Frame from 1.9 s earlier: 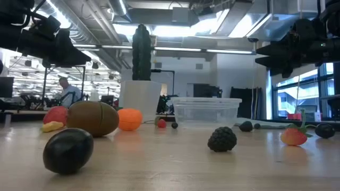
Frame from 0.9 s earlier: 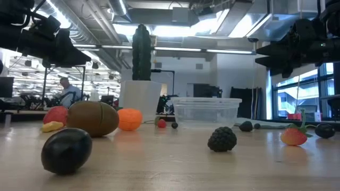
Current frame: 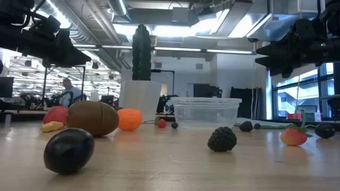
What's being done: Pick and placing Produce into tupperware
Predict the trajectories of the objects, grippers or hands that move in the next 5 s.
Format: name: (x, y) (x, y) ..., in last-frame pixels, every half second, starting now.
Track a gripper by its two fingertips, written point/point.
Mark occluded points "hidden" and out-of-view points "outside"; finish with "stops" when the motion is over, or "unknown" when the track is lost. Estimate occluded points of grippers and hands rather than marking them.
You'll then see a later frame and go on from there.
robot's right gripper: (256, 53)/(254, 61) (256, 53)/(254, 61) (255, 48)/(255, 58) (256, 58)/(256, 67) (246, 69)/(255, 78) (252, 92)/(263, 98) (253, 103)/(265, 108) (253, 117)/(265, 120) (249, 125)/(261, 127) (247, 129)/(259, 131) (244, 129)/(256, 130)

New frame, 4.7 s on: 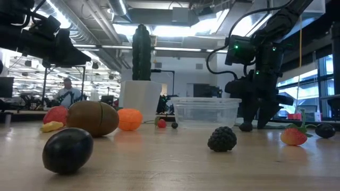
blueberry: (250, 126) hidden hidden hidden hidden hidden hidden hidden (239, 109) (213, 84) (208, 111)
robot's right gripper: (246, 129)/(258, 130) (243, 128)/(255, 129) (240, 127)/(252, 128) (242, 128)/(252, 128) (243, 128)/(251, 128) (243, 128)/(251, 128) (246, 128)/(252, 129) (247, 128)/(251, 129) (240, 106)/(243, 107) (208, 83)/(211, 84) (205, 112)/(207, 113)

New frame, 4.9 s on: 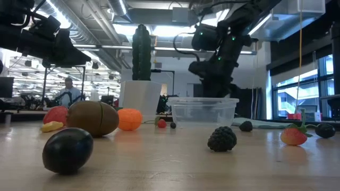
blueberry: (209, 109) (205, 119) (205, 123) stops
robot's right gripper: (204, 109)/(207, 110) (202, 110)/(206, 111) (201, 107)/(207, 109) (222, 69)/(227, 72) (254, 66)/(252, 72) (261, 104)/(257, 107) (258, 105)/(256, 109) (259, 105)/(256, 109) (257, 103)/(255, 109) (254, 111)/(250, 114) (247, 128)/(245, 128)

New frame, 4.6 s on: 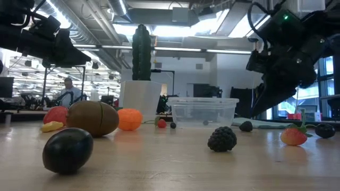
blackberry: (246, 127) (246, 127) (247, 124) (247, 109) (212, 79) (205, 102) (197, 110) (189, 115) (182, 120) stops
robot's right gripper: (252, 115)/(249, 117) (248, 132)/(246, 131) (248, 135)/(247, 134) (255, 108)/(252, 111) (207, 80)/(208, 81) (201, 105)/(202, 106) (200, 111)/(201, 112) (203, 108)/(206, 109) (234, 66)/(236, 74) (328, 88)/(308, 98) (328, 109)/(317, 115)

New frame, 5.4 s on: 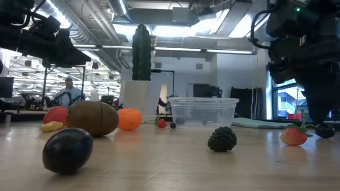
dark grape: (325, 131) (325, 131) (325, 131) (311, 123) (294, 114) (221, 69) (198, 73) (197, 102) (198, 111) (197, 121) (197, 121)
robot's right gripper: (315, 119)/(318, 125) (329, 133)/(331, 137) (328, 139)/(330, 141) (329, 140)/(331, 141) (298, 118)/(298, 121) (212, 70)/(213, 74) (191, 70)/(193, 73) (196, 109)/(198, 110) (197, 115)/(199, 115) (196, 112)/(201, 114) (204, 42)/(206, 53)

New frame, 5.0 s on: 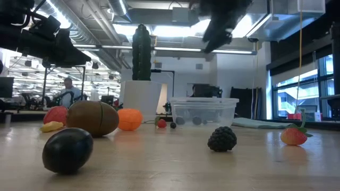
strawberry with stem: (295, 134) (295, 134) (295, 134) (295, 134) (295, 134) (295, 134) (274, 116) (238, 86) (203, 56) (198, 77) (200, 103)
robot's right gripper: (204, 42)/(206, 53) (294, 70)/(268, 84) (305, 101)/(274, 108) (316, 110)/(285, 114) (318, 127)/(286, 129) (310, 128)/(296, 129) (305, 129)/(303, 129) (273, 110)/(272, 110) (204, 50)/(204, 50) (202, 78)/(202, 78) (203, 99)/(203, 99)

